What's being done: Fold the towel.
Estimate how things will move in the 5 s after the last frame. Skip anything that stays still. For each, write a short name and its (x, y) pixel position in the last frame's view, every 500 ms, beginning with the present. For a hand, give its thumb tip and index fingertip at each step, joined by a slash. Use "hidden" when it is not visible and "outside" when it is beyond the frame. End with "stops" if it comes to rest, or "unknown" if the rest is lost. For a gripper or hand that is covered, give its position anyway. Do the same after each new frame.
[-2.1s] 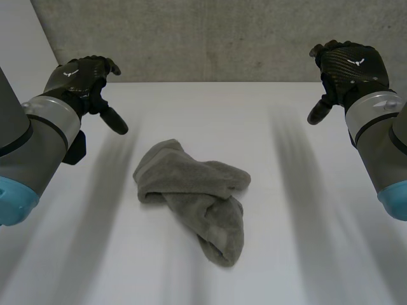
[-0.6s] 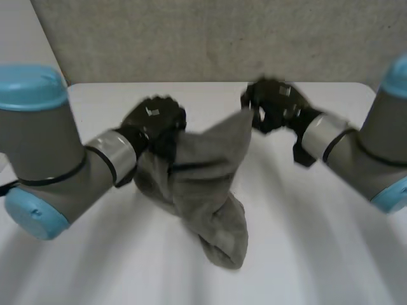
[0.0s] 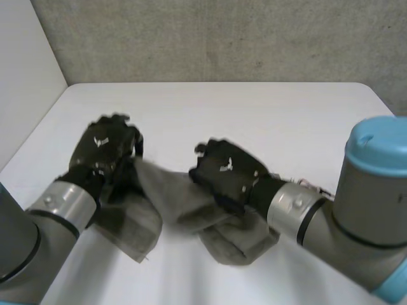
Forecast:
gray towel: (184, 211) (184, 216) (184, 216) (184, 216) (184, 216) (184, 216) (185, 217) (188, 197) (199, 102) (208, 42) (213, 122)
left robot hand: (130, 170)/(139, 156) (130, 180)/(148, 119) (137, 209)/(165, 160) (143, 233)/(178, 194) (144, 235)/(172, 206) (147, 237)/(173, 211) (151, 241)/(178, 213) (153, 227)/(174, 212) outside outside (125, 186)/(135, 168)
right robot hand: (219, 201)/(193, 175) (258, 173)/(231, 115) (248, 179)/(227, 145) (242, 185)/(224, 167) (251, 191)/(228, 158) (244, 187)/(229, 171) (241, 183)/(227, 170) (247, 177)/(237, 168) outside outside (312, 180)/(296, 165)

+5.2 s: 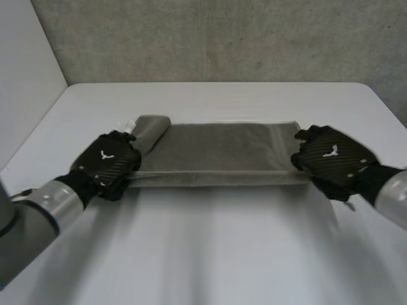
gray towel: (215, 154) (216, 169) (218, 181) (221, 184) (222, 186) (221, 182) (220, 174) (215, 177) (215, 154) (220, 127) (222, 123)
left robot hand: (125, 186)/(135, 168) (125, 202)/(136, 180) (126, 219)/(138, 192) (125, 233)/(137, 208) (123, 247)/(138, 217) (110, 230)/(124, 201) (87, 188)/(96, 171) (72, 175)/(85, 160) (82, 130)/(95, 114) (94, 101)/(105, 85) (98, 111)/(107, 97)
right robot hand: (312, 180)/(296, 165) (322, 178)/(307, 166) (334, 176)/(320, 168) (344, 178)/(332, 171) (345, 181)/(333, 174) (348, 177)/(336, 170) (357, 168)/(343, 161) (357, 164)/(343, 157) (346, 115)/(332, 105) (342, 88)/(329, 75) (344, 103)/(332, 90)

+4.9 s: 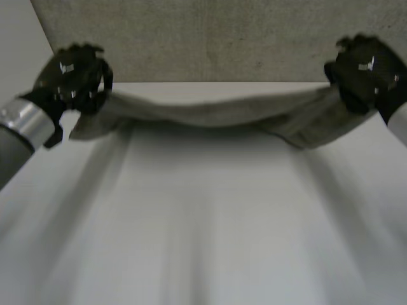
gray towel: (223, 114) (218, 157) (216, 174) (215, 170) (215, 168) (214, 172) (214, 172) (215, 173) (232, 175) (254, 178) (267, 180)
left robot hand: (99, 105)/(108, 89) (93, 138)/(103, 127) (108, 149)/(117, 138) (123, 142)/(130, 130) (129, 142)/(137, 123) (127, 154)/(139, 123) (119, 166)/(134, 132) (119, 180)/(135, 146) (140, 197)/(152, 165) (165, 216)/(174, 185) (186, 223)/(192, 194)
right robot hand: (343, 95)/(333, 81) (344, 134)/(331, 124) (323, 146)/(310, 134) (306, 140)/(294, 127) (304, 142)/(288, 119) (312, 153)/(288, 109) (323, 169)/(300, 123) (327, 191)/(311, 165) (340, 189)/(326, 167) (355, 180)/(341, 160) (364, 176)/(349, 158)

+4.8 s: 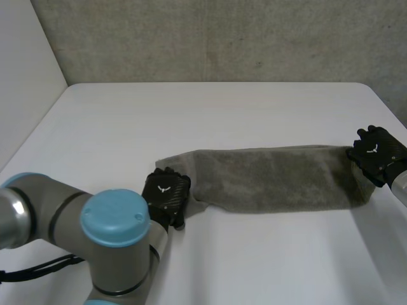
gray towel: (267, 180) (267, 180) (265, 180) (261, 180) (256, 181) (247, 181) (220, 182) (209, 182) (208, 184) stops
left robot hand: (180, 227)/(187, 197) (194, 217)/(200, 191) (171, 213)/(179, 186) (151, 204)/(159, 172) (134, 193)/(139, 152) (118, 180)/(120, 132) (111, 166)/(109, 115) (146, 171)/(148, 119) (178, 189)/(182, 144) (166, 191)/(162, 155) (155, 196)/(149, 164)
right robot hand: (364, 174)/(350, 156) (363, 178)/(348, 160) (379, 174)/(363, 157) (384, 163)/(369, 148) (382, 149)/(367, 133) (353, 144)/(337, 128) (213, 181)/(193, 157) (230, 200)/(206, 156) (278, 218)/(255, 176) (274, 219)/(256, 196) (278, 220)/(261, 199)

